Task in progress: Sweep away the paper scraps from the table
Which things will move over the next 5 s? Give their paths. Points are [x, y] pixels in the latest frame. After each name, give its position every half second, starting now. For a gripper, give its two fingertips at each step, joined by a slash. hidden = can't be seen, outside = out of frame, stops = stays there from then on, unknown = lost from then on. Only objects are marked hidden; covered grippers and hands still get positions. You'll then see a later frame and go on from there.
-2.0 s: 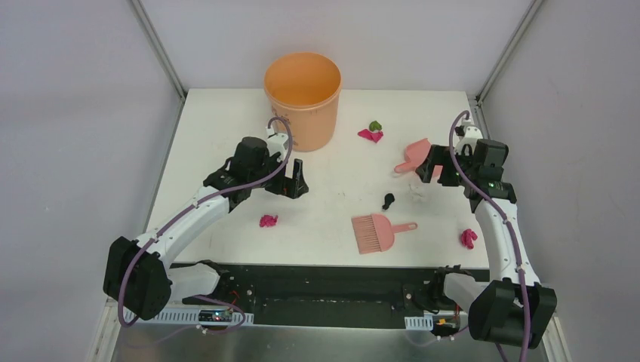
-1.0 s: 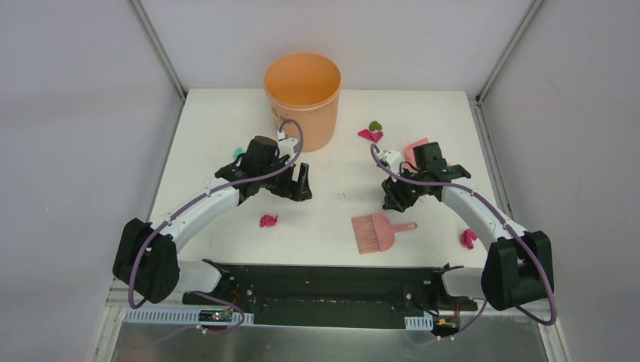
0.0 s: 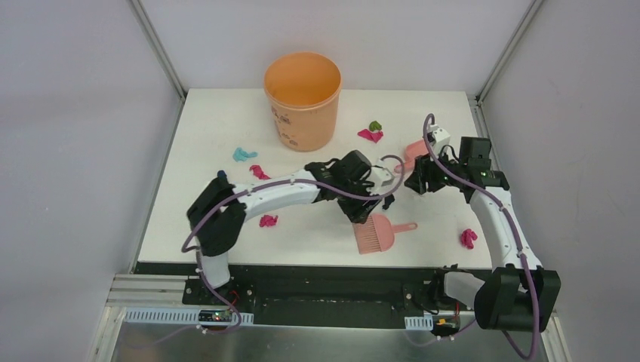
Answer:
pink hand brush: [378, 232] [378, 232] [379, 232] [363, 231] [347, 224] [348, 221] [346, 216] [348, 219] [349, 225] [353, 223] [356, 216]
robot's left gripper: [358, 208]/[365, 220] [366, 214]/[368, 221] [368, 218]/[369, 218] [355, 211]/[355, 212] [337, 210]/[337, 211] [340, 208]/[340, 209] [337, 202]/[337, 203] [336, 188]/[342, 202] [350, 214]/[350, 217] [355, 204]/[356, 205] [360, 202]/[360, 203]
robot's right gripper: [405, 182]/[416, 177] [414, 179]/[426, 175] [415, 179]/[426, 175] [404, 183]/[415, 178] [381, 211]/[388, 203] [376, 224]/[381, 213] [378, 220]/[378, 219] [381, 221]/[381, 221] [382, 226]/[382, 226] [382, 214]/[383, 206] [382, 211]/[382, 206]

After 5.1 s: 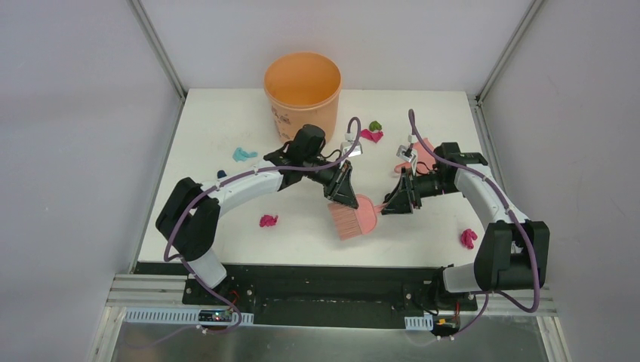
pink hand brush: [357, 215] [357, 214] [358, 213] [380, 188] [433, 162] [473, 151] [472, 152] stops
robot's left gripper: [360, 202]/[360, 203] [359, 201]/[360, 202] [357, 199]/[358, 201] [347, 192]/[355, 203] [368, 171]/[380, 187] [394, 166]/[405, 182] [396, 164]/[406, 179] [392, 164]/[397, 171] [404, 155]/[408, 162] stops
robot's right gripper: [382, 211]/[382, 206] [383, 207]/[384, 205] [384, 206]/[384, 205] [405, 185]/[405, 184] [450, 166]/[451, 166] [484, 162]/[485, 163] [484, 164]/[485, 165] [485, 166]/[486, 166] stops

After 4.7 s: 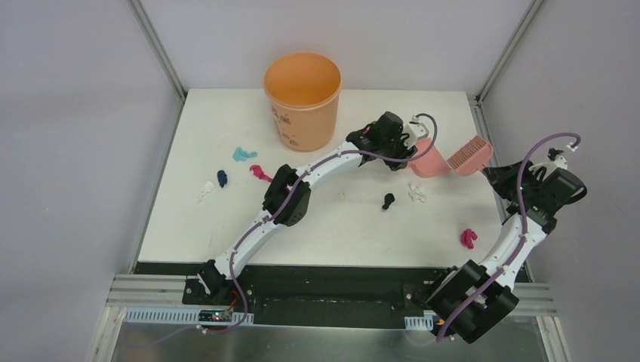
pink hand brush: [473, 157] [473, 157] [473, 157] [474, 153] [472, 151] [468, 154] [461, 157] [459, 158] [479, 161] [497, 177] [493, 218]
pink dustpan: [425, 159] [424, 159] [422, 160] [396, 155] [352, 196] [346, 219] [351, 229] [353, 231] [356, 223] [356, 217] [352, 222]
robot's left gripper: [402, 157]/[407, 165] [401, 159]/[406, 167] [401, 163]/[403, 167] [372, 157]/[375, 162] [322, 199]/[326, 204] [315, 225]/[319, 230] [318, 236]/[323, 242] [319, 239]/[326, 248] [317, 242]/[321, 247] [318, 228]/[321, 235] [314, 233]/[318, 239]
robot's right gripper: [486, 169]/[487, 169] [487, 169]/[488, 169] [487, 169]/[488, 170] [487, 166]/[488, 167] [487, 164]/[488, 165] [483, 167]/[484, 167] [476, 169]/[476, 170] [475, 169]/[475, 170] [478, 164]/[479, 164] [509, 186]/[510, 186] [502, 217]/[504, 217]

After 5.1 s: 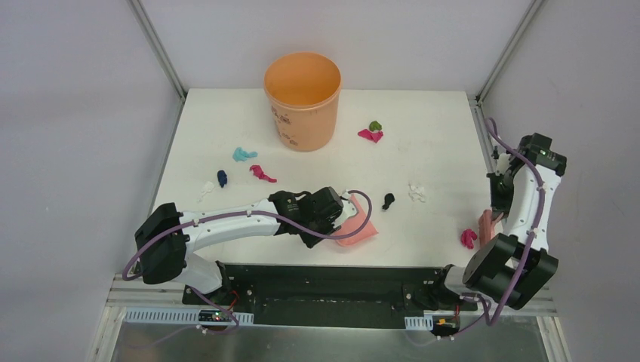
pink hand brush: [489, 224] [440, 193] [431, 146] [403, 126] [401, 136] [423, 160] [436, 170] [423, 183] [377, 199] [389, 182] [423, 167]
crumpled magenta paper ball: [468, 238] [419, 212] [405, 205] [405, 205] [405, 205] [405, 205] [405, 205] [399, 209] [364, 231] [354, 229] [349, 227]
folded magenta paper scrap: [371, 135] [371, 135] [371, 135] [371, 135] [379, 148] [389, 171] [393, 182] [393, 182] hidden hidden hidden
green paper scrap: [375, 126] [375, 126] [375, 126] [375, 127] [396, 144] hidden hidden hidden [429, 173] stops
white paper scrap: [417, 193] [415, 191] [412, 186] [412, 186] [412, 186] [415, 189] [417, 192] [407, 195] [357, 214] stops
robot's left gripper: [315, 234]/[318, 240] [316, 235]/[319, 242] [314, 236]/[317, 243] [313, 239]/[316, 245] [313, 239]/[316, 245] [313, 239]/[316, 245] [327, 228]/[330, 235] [326, 233]/[329, 239] [325, 228]/[329, 234] [321, 229]/[325, 234] [316, 226]/[320, 232]
robot's right gripper: [495, 218]/[496, 218] [449, 186]/[450, 187] [443, 138]/[444, 138] [405, 105]/[406, 106] [408, 130]/[408, 131] [434, 169]/[435, 170] [455, 168]/[457, 168] [432, 177]/[433, 177] [388, 192]/[389, 191] [404, 174]/[405, 174] [426, 164]/[428, 164]

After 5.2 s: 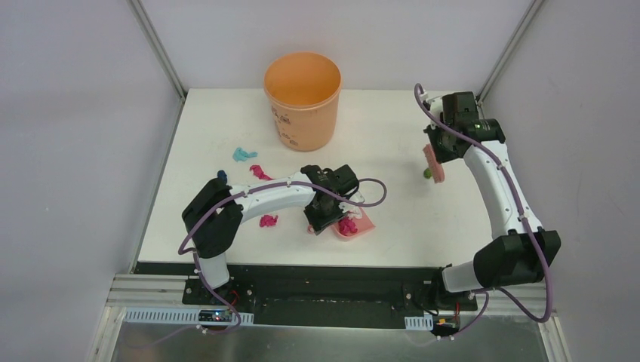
pink hand brush: [434, 162] [443, 161] [384, 196] [411, 173] [404, 182] [389, 190] stops
pink dustpan: [348, 221] [348, 221] [348, 221] [349, 220] [353, 209] [359, 190] [367, 176] [382, 149] [391, 117] [370, 88] [352, 75]
crumpled magenta paper ball: [347, 227] [347, 227] [347, 227] [348, 227] [349, 216] [354, 202] [363, 189] [377, 163] [385, 133] [369, 101] [354, 83]
folded magenta paper scrap: hidden hidden hidden hidden hidden [349, 196] [358, 183] [371, 157] [378, 127] [360, 95] [340, 77]
green paper scrap: [429, 173] [425, 176] [359, 223] [364, 219] [365, 208] [369, 194] [378, 181] [392, 154] [399, 122] [382, 86] [363, 66]
white paper scrap: [354, 211] [354, 211] [353, 211] [354, 211] [355, 199] [358, 185] [367, 173] [381, 146] [390, 113] [368, 79] [346, 67]
robot's left gripper: [316, 226]/[319, 232] [316, 226]/[320, 232] [316, 227]/[319, 233] [317, 227]/[320, 232] [316, 219]/[320, 224] [319, 206]/[324, 212] [326, 196]/[331, 202] [341, 172]/[346, 178] [348, 143]/[354, 149] [340, 122]/[347, 126] [332, 111]/[339, 113]
robot's right gripper: [441, 157]/[442, 157] [448, 152]/[449, 151] [395, 184]/[396, 183] [422, 167]/[423, 167] [418, 178]/[419, 178] [405, 187]/[406, 187] stops

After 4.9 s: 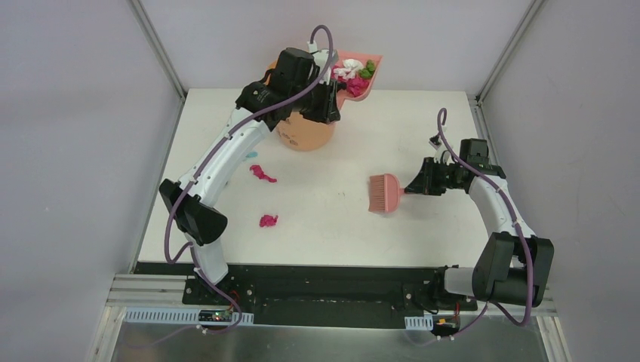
pink hand brush: [388, 193] [388, 193] [388, 193] [388, 193] [388, 194] [388, 194] [388, 191] [341, 188] [263, 187] [225, 161] [234, 157]
pink dustpan: [355, 77] [334, 60] [321, 66] [319, 56] [321, 58] [315, 58] [301, 88] [245, 145] [220, 179] [212, 181] [215, 182]
crumpled magenta paper ball: [357, 86] [337, 63] [313, 76] [311, 68] [303, 76] hidden hidden hidden hidden hidden hidden
folded magenta paper scrap: [342, 78] [323, 68] [309, 79] [309, 72] hidden hidden hidden hidden hidden hidden hidden
green paper scrap: [367, 69] [336, 46] [307, 67] hidden hidden hidden hidden hidden hidden hidden hidden
black paper scrap: [340, 86] [322, 71] hidden [304, 61] hidden hidden hidden hidden hidden hidden hidden
white paper scrap: [349, 69] [324, 53] [298, 71] hidden hidden hidden hidden hidden hidden hidden hidden
robot's left gripper: [332, 113]/[339, 115] [327, 96]/[332, 94] [321, 94]/[324, 89] [321, 91]/[323, 87] [322, 92]/[322, 86] [317, 92]/[318, 87] [295, 128]/[299, 127] [240, 189]/[247, 189] [222, 220]/[230, 219] [217, 224]/[224, 223] [219, 225]/[226, 223]
robot's right gripper: [406, 190]/[407, 190] [406, 190]/[407, 190] [406, 190]/[407, 190] [406, 190]/[407, 190] [406, 191]/[407, 191] [406, 191]/[407, 191] [407, 188]/[408, 188] [360, 181]/[361, 181] [277, 176]/[278, 176] [238, 160]/[239, 160] [245, 157]/[246, 157]

